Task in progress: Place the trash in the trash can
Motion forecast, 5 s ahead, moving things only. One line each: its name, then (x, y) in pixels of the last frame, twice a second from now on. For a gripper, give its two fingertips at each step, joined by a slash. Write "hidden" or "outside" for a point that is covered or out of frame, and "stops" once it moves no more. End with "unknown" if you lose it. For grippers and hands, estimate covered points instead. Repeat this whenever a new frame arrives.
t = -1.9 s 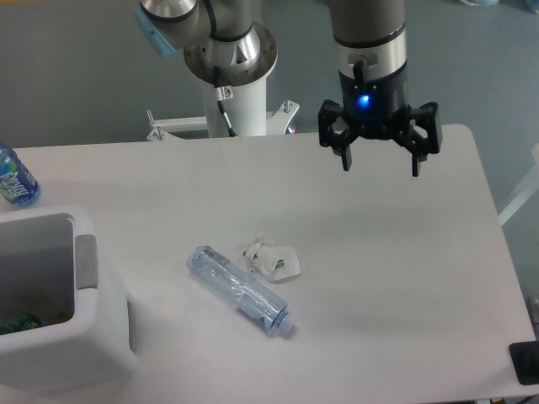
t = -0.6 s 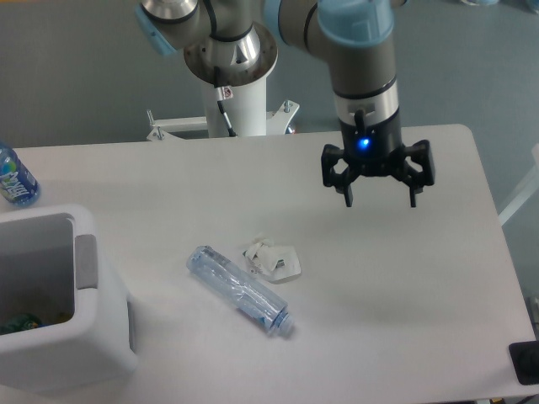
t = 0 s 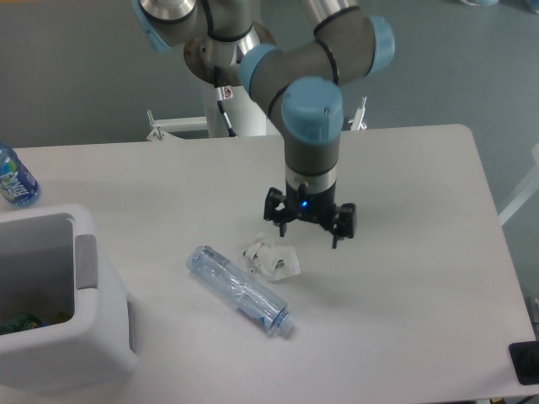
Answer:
crumpled white wrapper: (273, 260) (273, 260) (273, 261) (282, 265) (302, 260) (326, 271) (244, 274) (133, 274) (37, 275) hidden hidden
gripper: (329, 246)/(281, 235) (299, 258)/(256, 243) (291, 267)/(250, 252) (274, 260)/(273, 260) (283, 254)/(283, 254) (323, 257)/(323, 257) (253, 272)/(253, 272) (118, 257)/(118, 257) (34, 264)/(3, 255) (58, 264)/outside (179, 273)/(108, 275)

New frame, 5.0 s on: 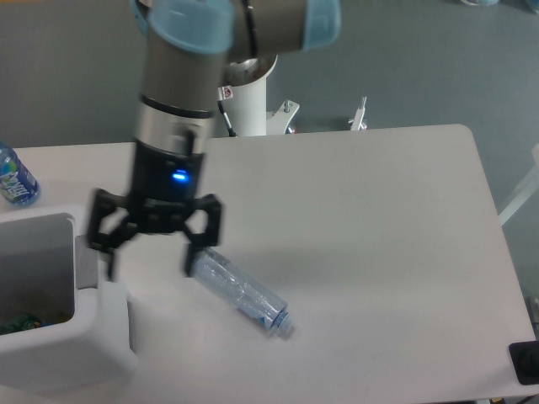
clear plastic bottle: (240, 290) (240, 290) (240, 290) (240, 290) (240, 290) (240, 290) (240, 290) (240, 290) (240, 290) (242, 286) (241, 279)
gripper: (179, 273)/(108, 275) (305, 281)/(259, 308) (323, 307)/(285, 338) (328, 310)/(292, 342) (330, 313)/(298, 345) (327, 314)/(297, 348) (320, 314)/(290, 347) (310, 312)/(281, 342) (303, 318)/(281, 340) (298, 319)/(282, 335) (291, 321)/(281, 330)

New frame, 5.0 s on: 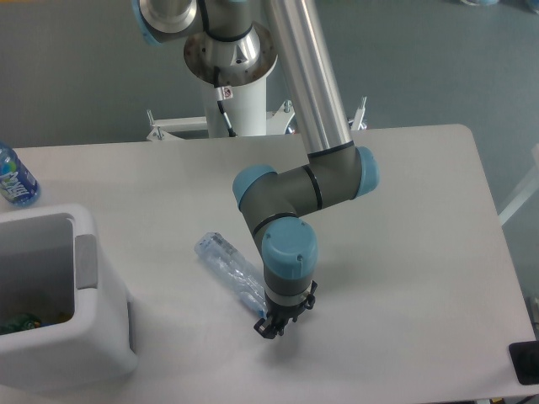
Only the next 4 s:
clear plastic bottle: (241, 279) (243, 274) (253, 276) (228, 273) (148, 269) (56, 284) hidden hidden (56, 294)
gripper: (291, 321)/(281, 330) (293, 316)/(284, 325) (319, 322)/(308, 332) (308, 312)/(291, 321) (210, 308)/(186, 314) (85, 338)/(58, 342) (47, 355)/outside (82, 328)/outside (272, 295)/(185, 313)

